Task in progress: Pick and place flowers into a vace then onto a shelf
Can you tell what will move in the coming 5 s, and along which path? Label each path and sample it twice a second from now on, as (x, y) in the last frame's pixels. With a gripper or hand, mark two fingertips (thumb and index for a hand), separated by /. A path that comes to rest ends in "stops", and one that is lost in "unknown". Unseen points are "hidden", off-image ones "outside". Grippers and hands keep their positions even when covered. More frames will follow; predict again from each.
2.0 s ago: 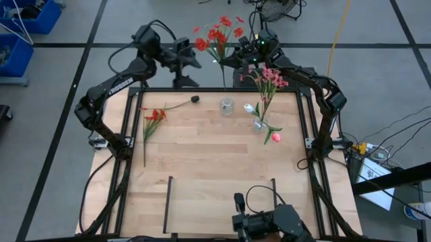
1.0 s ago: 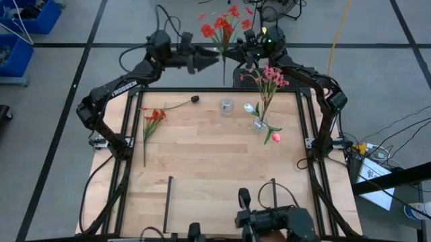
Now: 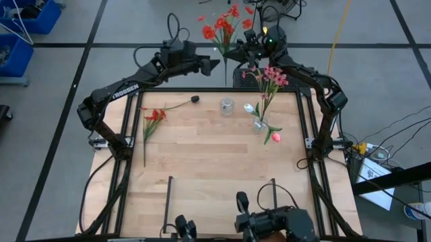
red poppy flower bunch: (226, 34) (222, 41) (221, 44) (218, 51) (216, 53) (215, 54) (212, 51) (213, 53) (214, 57) (222, 64) (228, 69)
hand on the right: (256, 232)/(263, 220) (253, 238)/(261, 227) (253, 238)/(261, 227) outside outside outside (251, 227)/(253, 207) (264, 213)/(271, 193) (281, 200)/(290, 182) (290, 195)/(298, 178) (291, 195)/(299, 179)
robot's left gripper: (210, 57)/(220, 60) (209, 55)/(219, 59) (213, 58)/(221, 63) (213, 55)/(222, 60) (217, 60)/(225, 65) (221, 63)/(221, 63) (221, 62)/(221, 62) (221, 63)/(221, 63) (220, 62)/(220, 63) (230, 71)/(230, 71) (232, 71)/(232, 72)
robot's right gripper: (224, 55)/(224, 55) (222, 62)/(222, 62) (221, 64)/(221, 64) (219, 69)/(219, 69) (218, 71)/(218, 71) (217, 71)/(217, 70) (224, 65)/(222, 62) (232, 43)/(232, 38) (244, 32)/(246, 28) (255, 27)/(256, 24) (254, 30)/(255, 26)

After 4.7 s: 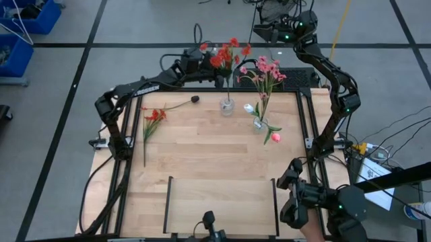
red poppy flower bunch: (226, 67) (228, 70) (230, 73) (231, 76) (231, 77) (231, 78) stops
robot's left gripper: (232, 71)/(232, 71) (231, 72)/(231, 72) (233, 78)/(233, 78) (232, 78)/(233, 79) (231, 83)/(232, 84) (230, 82)/(232, 83) (226, 80)/(235, 84) (229, 88)/(241, 93) (228, 96)/(238, 100) (212, 79)/(222, 85) (185, 72)/(194, 77)

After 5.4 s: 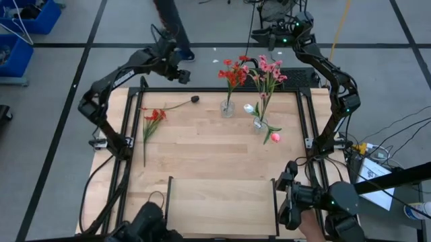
wooden shelf with black sides: (222, 206) (223, 206) (225, 206) (226, 206) (227, 207) stops
robot's left gripper: (182, 78)/(189, 80) (180, 89)/(185, 93) (177, 95)/(179, 98) (174, 99)/(175, 101) (178, 101)/(178, 103) (180, 98)/(182, 103) (180, 93)/(182, 98) (182, 97)/(183, 101) (170, 93)/(172, 97) (173, 101)/(176, 105) (174, 102)/(176, 106)
robot's right gripper: (252, 35)/(253, 32) (252, 36)/(253, 32) (250, 42)/(251, 40) (251, 39)/(252, 36) (251, 39)/(251, 37) (251, 39)/(251, 37) (251, 39)/(251, 37) (251, 39)/(251, 37) (250, 40)/(251, 37) (250, 46)/(250, 43) (250, 45)/(251, 43)

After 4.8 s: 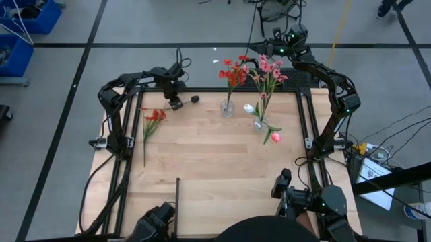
black rose: (178, 104) (178, 104) (178, 105) (177, 99) (176, 94) (183, 75) (197, 51) (209, 49) (217, 60) (226, 71) (228, 76)
robot's left gripper: (174, 104)/(176, 108) (177, 100)/(180, 103) (179, 107)/(181, 111) (180, 107)/(180, 108) (182, 94)/(182, 94) (188, 74)/(188, 74) (197, 39)/(197, 39) (226, 58)/(226, 58) (230, 68)/(230, 68) (230, 67)/(230, 67) (233, 71)/(233, 71)

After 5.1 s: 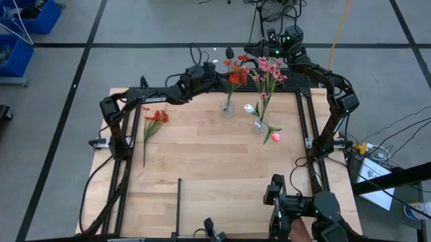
black rose: (228, 77) (230, 83) stops
robot's left gripper: (234, 74)/(234, 74) (234, 84)/(234, 84) (234, 83)/(236, 84) (234, 85)/(234, 86) (238, 81)/(239, 82) (235, 79)/(237, 80) (210, 77)/(213, 77) (161, 102)/(172, 102) (151, 128)/(162, 129) (145, 137)/(154, 138) (141, 141)/(151, 142)

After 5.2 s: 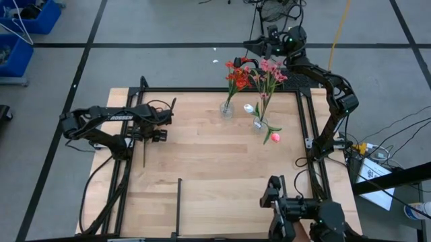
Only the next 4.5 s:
red poppy flower bunch: (153, 128) (153, 128) (167, 117) (183, 78) (192, 53) (208, 61) (225, 69) (230, 78) (231, 83) (234, 89)
hand on the right: (277, 212)/(285, 198) (275, 215)/(282, 201) (274, 218)/(281, 204) (273, 220)/(281, 206) (269, 226)/(276, 212) (271, 222)/(279, 208) (274, 218)/(282, 204) stops
robot's left gripper: (141, 141)/(150, 142) (148, 141)/(153, 142) (163, 129)/(163, 129) (183, 92)/(184, 92) (198, 67)/(198, 67) (215, 78)/(216, 79) (225, 82)/(225, 82) (228, 87)/(228, 88) (228, 90)/(228, 90) (229, 98)/(230, 101)
robot's right gripper: (245, 45)/(244, 43) (243, 47)/(241, 44) (243, 46)/(241, 43) (243, 46)/(241, 44) (239, 50)/(236, 47) (242, 45)/(240, 44) (244, 43)/(242, 41) stops

